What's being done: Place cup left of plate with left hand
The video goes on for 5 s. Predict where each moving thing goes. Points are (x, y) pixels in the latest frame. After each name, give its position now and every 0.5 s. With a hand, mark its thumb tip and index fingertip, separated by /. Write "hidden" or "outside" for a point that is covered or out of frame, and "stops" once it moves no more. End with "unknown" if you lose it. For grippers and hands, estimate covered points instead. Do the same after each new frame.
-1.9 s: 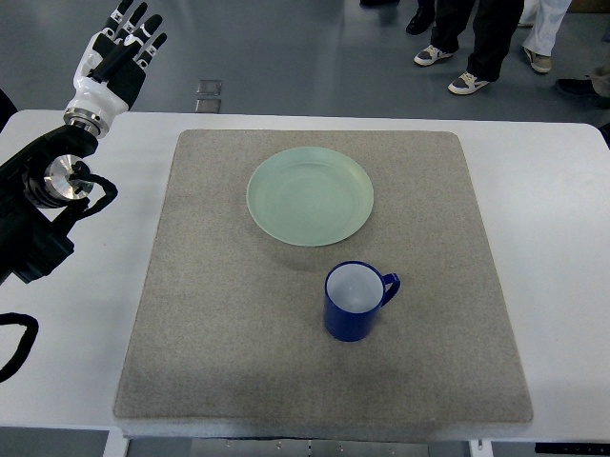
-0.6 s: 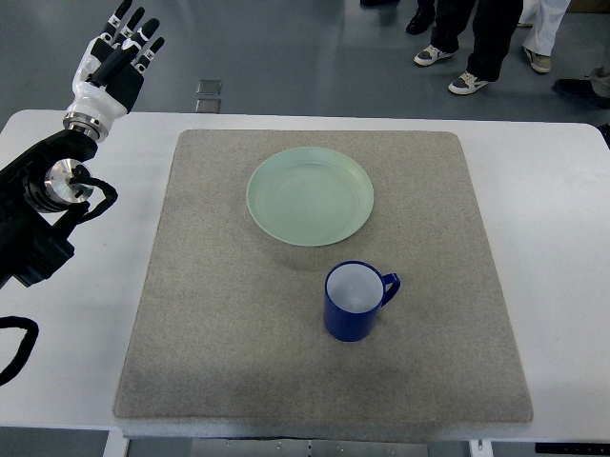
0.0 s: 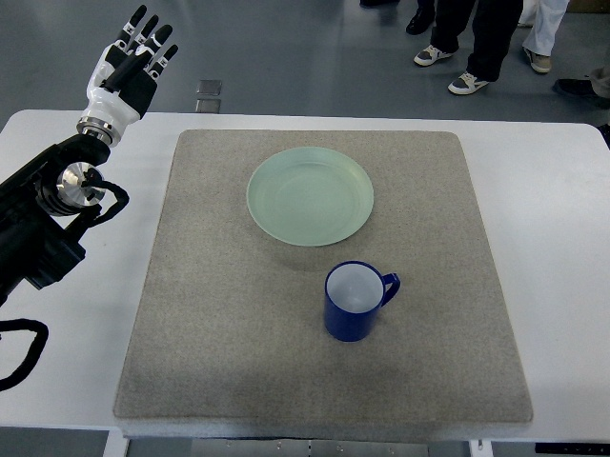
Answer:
black and white robot hand: (149, 53)/(144, 7) (182, 76)/(188, 23) (212, 111)/(227, 53) (236, 166)/(259, 102) (253, 236)/(285, 168) (276, 277)/(316, 207) (300, 296)/(343, 225) (317, 317)/(364, 247) (328, 326)/(374, 257) (337, 326)/(382, 259) (346, 325)/(387, 264)

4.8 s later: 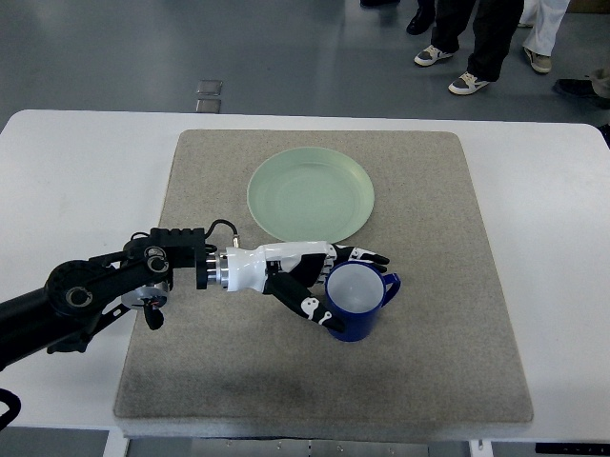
blue mug with white interior: (356, 301) (356, 302) (357, 297) (346, 237) (300, 170) (246, 139) (215, 134) (205, 147) (199, 152) stops
black and white robot hand: (344, 328)/(389, 261) (348, 321)/(383, 268) (353, 314)/(386, 268) (348, 251)/(370, 204) (310, 179)/(315, 133) (261, 144)/(254, 101) (231, 139)/(217, 97) (221, 152)/(207, 111) (216, 155)/(202, 114) (222, 168)/(199, 117) (210, 163)/(181, 107)

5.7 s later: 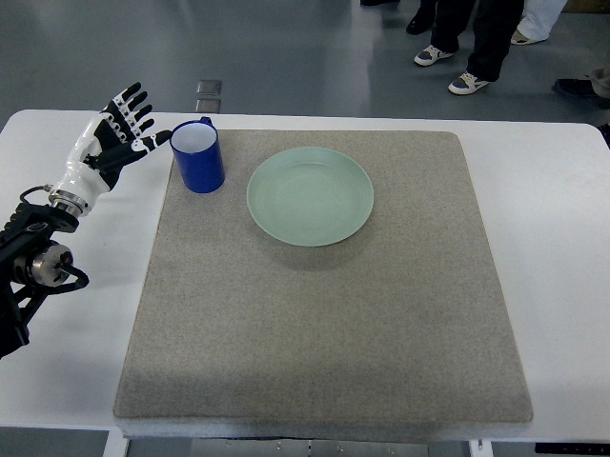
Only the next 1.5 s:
black and white robot hand: (172, 133)/(140, 84) (159, 78)/(136, 18) (161, 44)/(132, 0) (148, 43)/(137, 0)

